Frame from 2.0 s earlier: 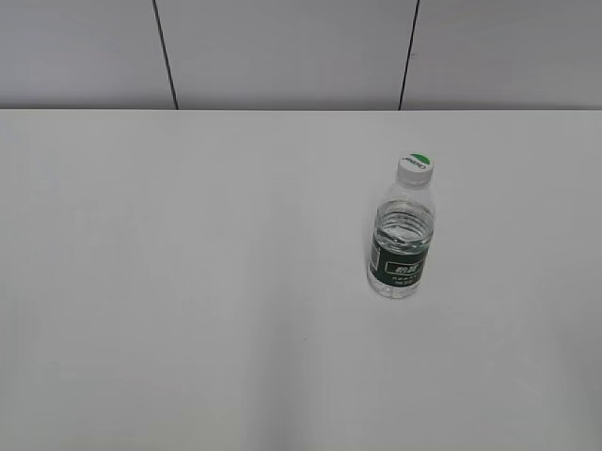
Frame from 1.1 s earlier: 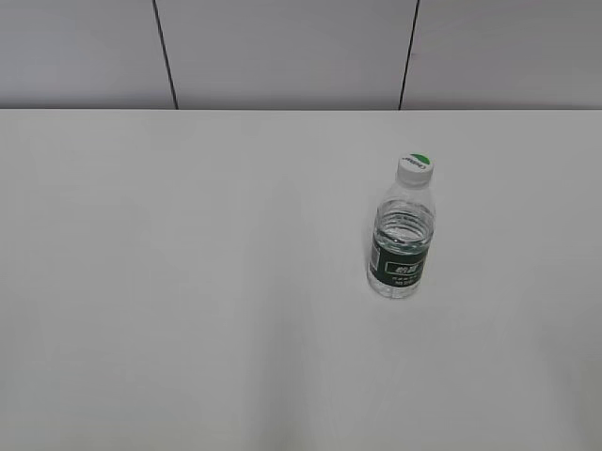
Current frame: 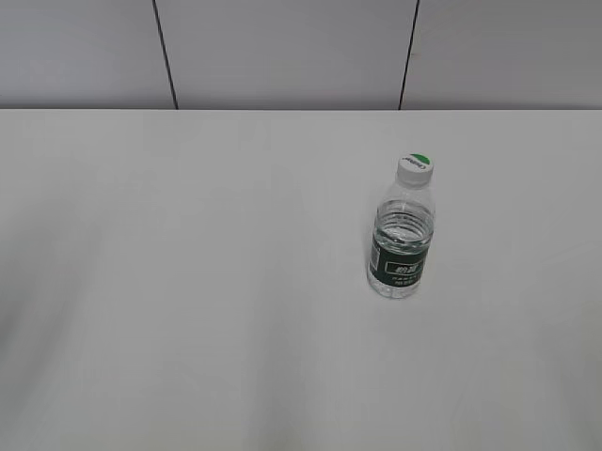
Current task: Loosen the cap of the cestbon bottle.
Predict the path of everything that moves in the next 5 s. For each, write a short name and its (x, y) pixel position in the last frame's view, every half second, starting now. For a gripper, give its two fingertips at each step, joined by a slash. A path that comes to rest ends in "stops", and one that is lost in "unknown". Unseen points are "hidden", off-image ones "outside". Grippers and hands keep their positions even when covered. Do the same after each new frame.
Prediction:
robot's left gripper: outside (39, 154)/(76, 171) (112, 182)/(137, 210) (182, 207)/(198, 238) (256, 207)/(270, 243) (318, 226)/(329, 264) (362, 227)/(373, 268) (397, 238)/(407, 283) (417, 245)/(427, 289) (418, 248)/(427, 284) (418, 248)/(427, 284)

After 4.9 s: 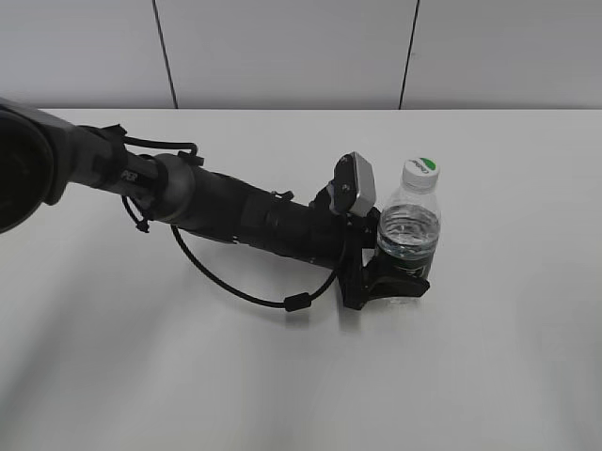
robot's right gripper: outside outside (502, 126)/(549, 122) (440, 117)/(488, 128) (400, 154)/(452, 158) (397, 179)/(448, 180) (402, 171)/(429, 172) (409, 181)/(426, 172) (406, 188)/(420, 165) (382, 142)/(436, 149) (404, 178)/(434, 181)

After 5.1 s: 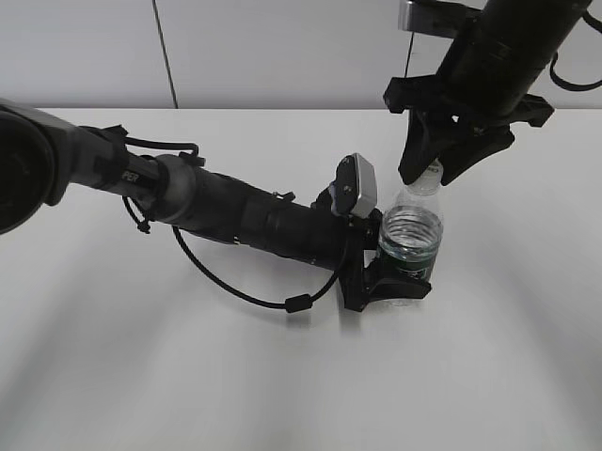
robot's right gripper: (406, 179)/(433, 180) (416, 189)/(421, 172) (385, 165)/(424, 147) (394, 163)/(447, 171) (405, 170)/(437, 174) (416, 172)/(436, 172) (403, 173)/(451, 174) (398, 179)/(444, 180) (407, 181)/(433, 180) (418, 190)/(426, 173) (394, 184)/(441, 176)

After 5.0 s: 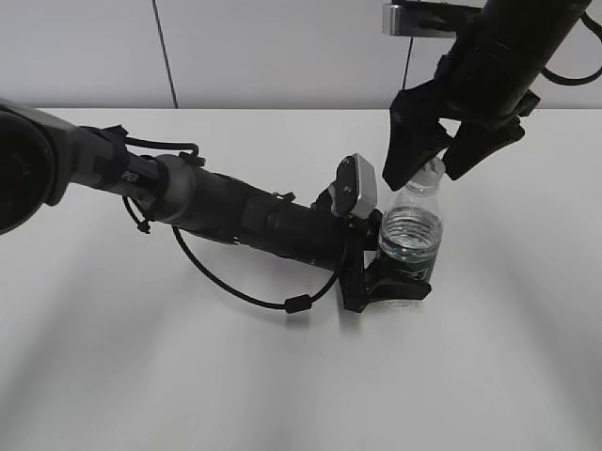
white and green bottle cap: (426, 170) (426, 170) (427, 173) (430, 171) (463, 155) (518, 182) (561, 235) (527, 287) (513, 297) (508, 298) (504, 299)
robot's right gripper: (392, 182)/(442, 177) (397, 174)/(432, 176) (412, 183)/(431, 175) (421, 183)/(427, 166) (433, 162)/(447, 148) (479, 159)/(502, 149) (534, 249)/(560, 245) (501, 297)/(526, 296) (492, 303)/(517, 303) (490, 301)/(518, 301) (482, 282)/(534, 282)

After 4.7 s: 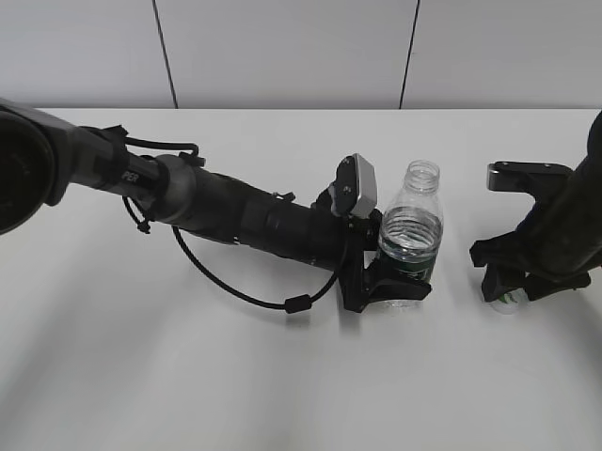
clear water bottle with green label: (410, 241) (410, 241) (406, 236) (401, 230) stops
robot's left gripper: (421, 250)/(429, 286) (420, 249)/(430, 292) (410, 244)/(423, 291) (378, 236)/(388, 279) (351, 224)/(357, 267) (312, 207)/(321, 248) (256, 194)/(279, 227) (212, 160)/(252, 180) (154, 141)/(201, 157) (6, 155)/(59, 182) outside
robot's right gripper: (485, 301)/(523, 301) (489, 253)/(541, 253) (501, 217)/(556, 217) (507, 210)/(563, 210) (526, 201)/(584, 200) (580, 200)/outside outside outside outside stops

